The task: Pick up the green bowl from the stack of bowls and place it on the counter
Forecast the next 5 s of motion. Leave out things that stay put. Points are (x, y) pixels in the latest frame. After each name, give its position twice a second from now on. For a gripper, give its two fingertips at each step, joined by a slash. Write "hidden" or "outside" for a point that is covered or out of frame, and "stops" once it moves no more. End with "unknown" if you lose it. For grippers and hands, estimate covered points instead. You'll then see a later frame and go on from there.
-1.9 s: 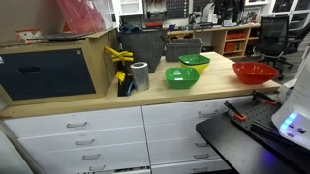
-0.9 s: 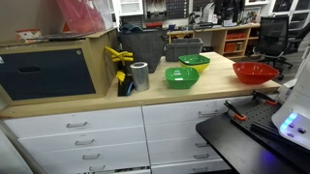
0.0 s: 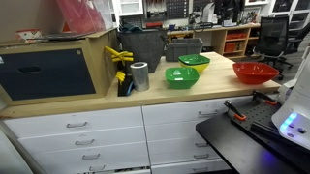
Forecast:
gripper: (233, 23)/(219, 25) (233, 23)/(219, 25) (233, 23)/(219, 25) (236, 20)/(223, 22) (224, 30)/(212, 31) (208, 41)/(197, 43) (205, 43)/(194, 45) (203, 48)/(192, 49) (197, 56)/(186, 58) (191, 60)/(181, 62) (188, 63)/(183, 64)

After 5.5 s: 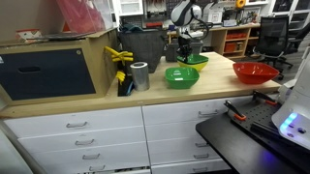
green plastic bowl: (193, 61) (193, 60) (196, 52) (196, 54) (195, 56) (195, 56) (195, 56) (195, 56) (195, 56) (195, 56) (191, 52)
gripper: (186, 62)/(186, 63) (186, 61)/(186, 61) (189, 48)/(188, 48) (193, 41)/(192, 41) (198, 37)/(194, 39) (212, 33)/(201, 38) (219, 37)/(206, 42) (218, 44)/(205, 48) (217, 49)/(204, 53) (212, 54)/(205, 56) (206, 52)/(205, 52)

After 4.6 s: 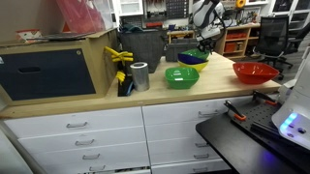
green plastic bowl: (195, 56) (190, 51) (185, 47) (191, 39) (199, 30) (210, 32) (221, 37) (231, 41) (232, 47) (228, 51) (226, 54)
yellow plastic bowl: (193, 64) (190, 65) (187, 65) stops
gripper: (211, 54)/(206, 56) (205, 50)/(204, 50) (199, 40)/(199, 41) (200, 28)/(200, 28) (215, 23)/(214, 23) (227, 24)/(226, 24) (239, 29)/(239, 29) (252, 34)/(251, 34) (250, 42)/(249, 42) (244, 49)/(243, 49) (242, 51)/(241, 51)

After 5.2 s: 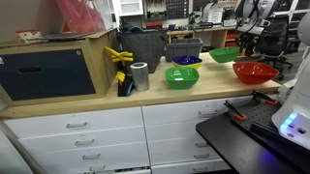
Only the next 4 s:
green plastic bowl: (225, 55) (225, 60) stops
gripper: (241, 53)/(240, 52) (242, 58)/(241, 58) (246, 56)/(239, 55) (239, 44)/(225, 43) (226, 42)/(212, 41) (216, 44)/(203, 44) (211, 38)/(199, 40) (207, 30)/(195, 31) (204, 23)/(191, 25)

